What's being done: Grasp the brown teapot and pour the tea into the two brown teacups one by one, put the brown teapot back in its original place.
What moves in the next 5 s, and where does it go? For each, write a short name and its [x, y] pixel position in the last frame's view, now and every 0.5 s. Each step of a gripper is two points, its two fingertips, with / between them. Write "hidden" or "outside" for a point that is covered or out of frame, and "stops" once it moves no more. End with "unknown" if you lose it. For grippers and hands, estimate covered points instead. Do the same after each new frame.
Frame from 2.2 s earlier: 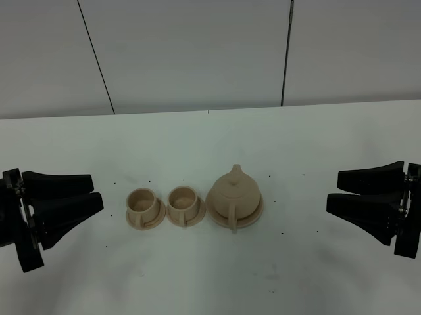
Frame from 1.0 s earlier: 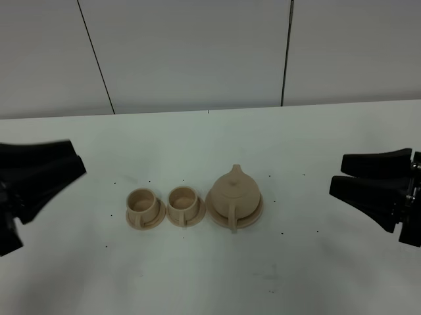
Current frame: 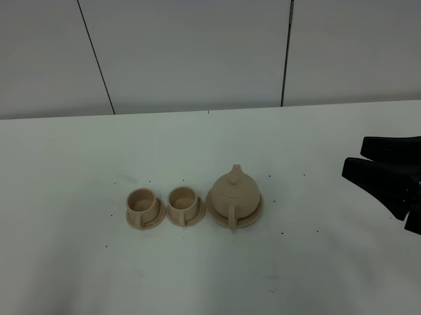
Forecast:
right gripper: [362, 146]/[343, 167] [362, 146]/[344, 166] [362, 146]/[344, 166] [362, 147]/[344, 166] [360, 148]/[343, 167] [360, 150]/[343, 168] [358, 152]/[342, 171] [358, 147]/[342, 164] [350, 151]/[331, 170] [341, 153]/[319, 173] [332, 148]/[311, 164]

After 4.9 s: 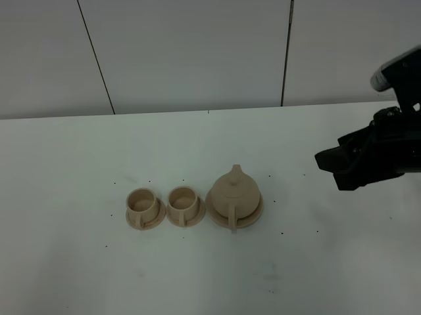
right gripper: [339, 144]/[316, 161] [308, 161]/[294, 173] [273, 177]/[256, 190] [239, 193]/[220, 206] [237, 193]/[217, 199] [236, 194]/[215, 196] [236, 196]/[214, 198] [234, 194]/[213, 196] [232, 196]/[210, 198] [232, 199]/[210, 200] [234, 200]/[212, 200]

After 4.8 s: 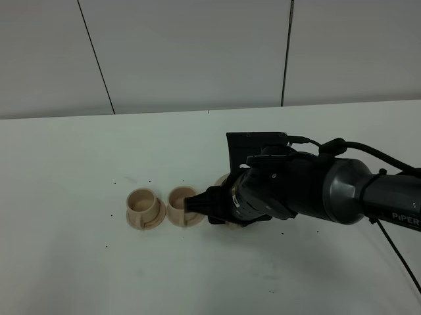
right gripper: [233, 199]/[210, 199] [236, 201]/[213, 201] [237, 206]/[214, 206] [238, 208]/[216, 208] [240, 208]/[218, 208] [242, 208]/[220, 208] [244, 209]/[222, 209] [244, 210]/[223, 210] [245, 212]/[223, 212] [244, 214]/[223, 214] [243, 216]/[223, 216]

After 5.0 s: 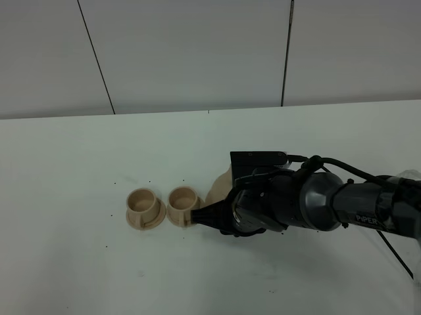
right gripper: [243, 216]/[223, 216] [242, 213]/[223, 213] [242, 211]/[223, 211] [244, 210]/[226, 210] [247, 210]/[232, 211] [248, 209]/[237, 210] [248, 208]/[241, 209] stops

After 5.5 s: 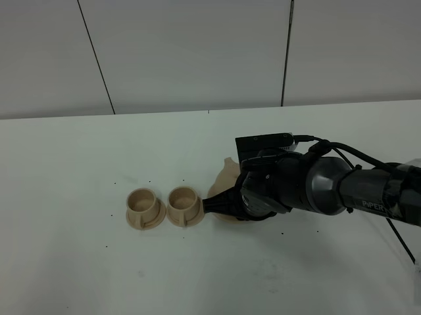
brown teapot: [240, 189] [242, 188] [241, 188] [240, 187] [238, 185] [235, 182] [223, 183] [212, 185] [199, 189] [185, 194] [171, 200]
right gripper: [247, 206]/[243, 207] [247, 206]/[242, 207] [247, 206]/[243, 207] [247, 205]/[242, 206] [247, 204]/[242, 205] [245, 201]/[240, 203] [238, 201]/[234, 204] [230, 201]/[226, 204] [220, 203]/[216, 206] [208, 207]/[205, 210] [197, 210]/[193, 214]

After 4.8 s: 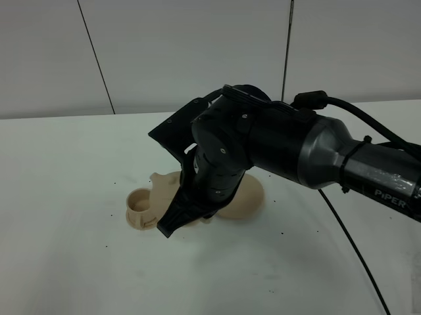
brown teapot: [176, 198] [165, 203] [155, 208] [147, 204] [143, 199] [141, 189] [134, 185] [126, 182] [130, 176] [139, 177] [149, 172]
right gripper: [201, 209]/[198, 213] [191, 211]/[188, 215] [184, 213]/[181, 217] [178, 207]/[176, 211] [175, 200]/[173, 204] [174, 191]/[173, 195] [166, 185]/[166, 189] [159, 179]/[158, 183] [161, 172]/[161, 176] [170, 170]/[169, 174] [179, 165]/[178, 169]

